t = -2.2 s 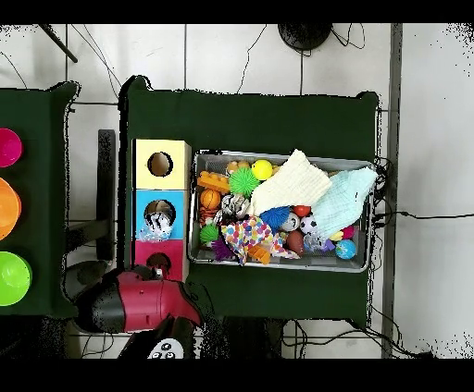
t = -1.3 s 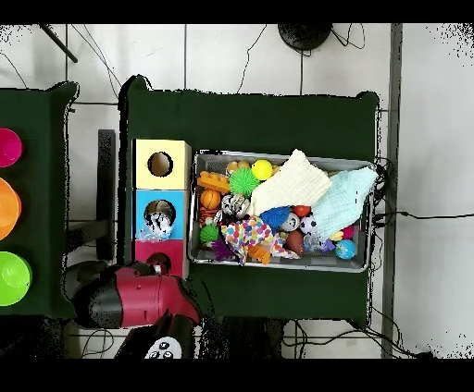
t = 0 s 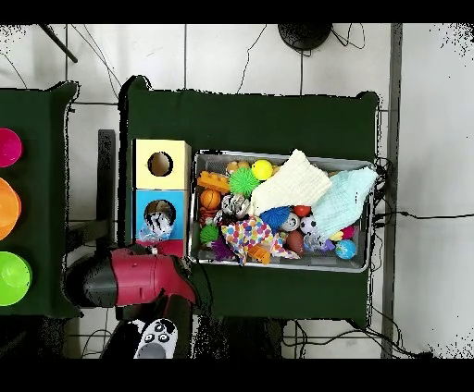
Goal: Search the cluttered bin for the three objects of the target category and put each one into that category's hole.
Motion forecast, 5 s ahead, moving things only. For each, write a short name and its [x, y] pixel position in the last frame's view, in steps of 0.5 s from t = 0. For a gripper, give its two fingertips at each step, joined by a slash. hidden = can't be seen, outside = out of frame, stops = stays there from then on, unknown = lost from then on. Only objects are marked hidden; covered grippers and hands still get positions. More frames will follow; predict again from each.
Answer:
crumpled clear plastic wrap: [156, 228] [156, 228] [156, 228] [157, 227] [157, 226] [158, 223] hidden hidden hidden [163, 214] [163, 214]
gripper: [151, 247]/[151, 247] [151, 247]/[151, 247] [151, 247]/[151, 247] [151, 246]/[151, 246] [151, 245]/[151, 245] [152, 231]/[152, 231] [150, 218]/[150, 218] [151, 216]/[151, 216] [184, 205]/[184, 205] [215, 201]/[232, 203] [236, 191]/[254, 193]

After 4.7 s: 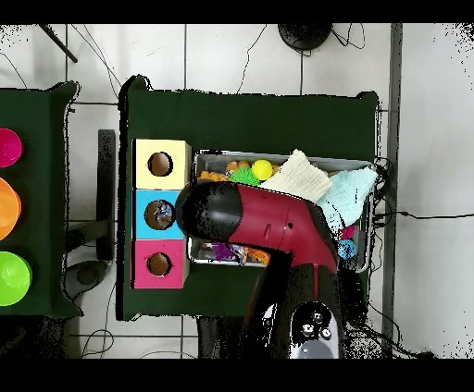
gripper: [219, 199]/[237, 202] [241, 188]/[258, 190] [265, 176]/[282, 178] [284, 175]/[300, 177] [302, 181]/[318, 183] [306, 183]/[322, 185] [303, 186]/[319, 187] [305, 190]/[321, 191] [315, 194]/[331, 195] [313, 197]/[329, 197] [307, 201]/[322, 201]

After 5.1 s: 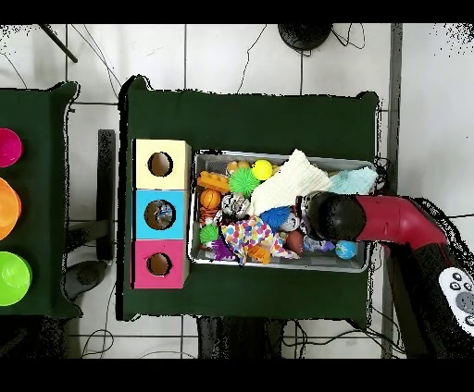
gripper: [305, 202]/[320, 201] [305, 208]/[320, 207] [311, 211]/[326, 211] [308, 213]/[322, 212] [300, 218]/[315, 217] [300, 226]/[315, 225] [308, 234]/[323, 233] [309, 235]/[323, 233] [307, 238]/[321, 237] [312, 241]/[325, 239] [312, 244]/[326, 243]

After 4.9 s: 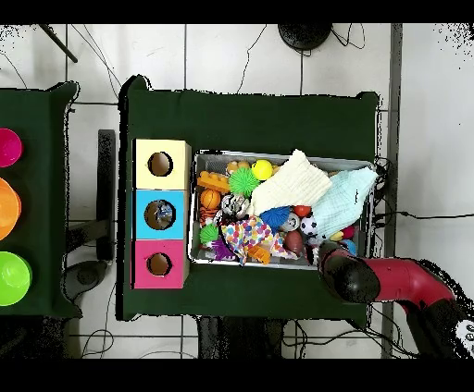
crumpled clear plastic wrap: [312, 246] [310, 246] [309, 246] [308, 246] [307, 247] [302, 245] [296, 242] [282, 238] [258, 236] hidden hidden
gripper: [312, 244]/[326, 242] [311, 245]/[324, 243] [313, 243]/[321, 242] [316, 242]/[319, 242] [318, 241]/[321, 241] [321, 235]/[324, 235] [319, 228]/[322, 228] [302, 222]/[306, 222] [279, 216]/[283, 216] [261, 219]/[265, 219] [244, 225]/[247, 225]

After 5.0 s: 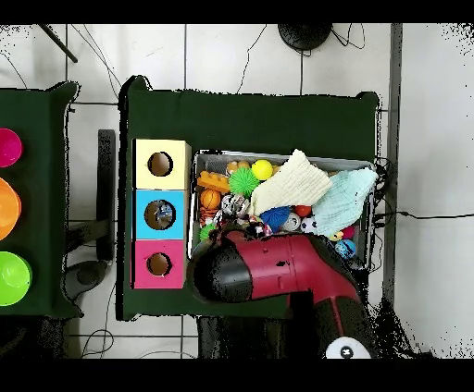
gripper: [245, 225]/[249, 224] [226, 235]/[229, 234] [207, 242]/[210, 242] [187, 249]/[190, 249] [178, 247]/[181, 246] [174, 239]/[177, 239] [169, 222]/[172, 222] [168, 204]/[170, 204] [167, 203]/[169, 203] [163, 202]/[172, 202] [160, 202]/[176, 202]

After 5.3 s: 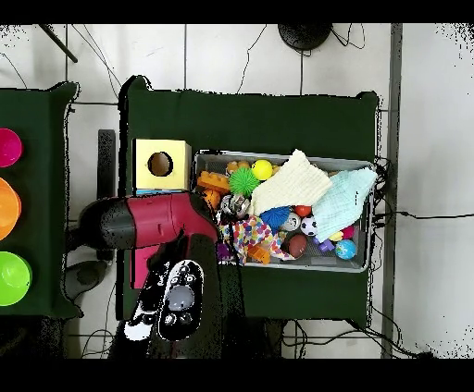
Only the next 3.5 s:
gripper: [161, 202]/[176, 202] [166, 195]/[182, 196] [174, 185]/[191, 187] [166, 182]/[184, 184] [162, 183]/[180, 185] [159, 196]/[176, 198] [148, 205]/[165, 206] [147, 210]/[163, 211]

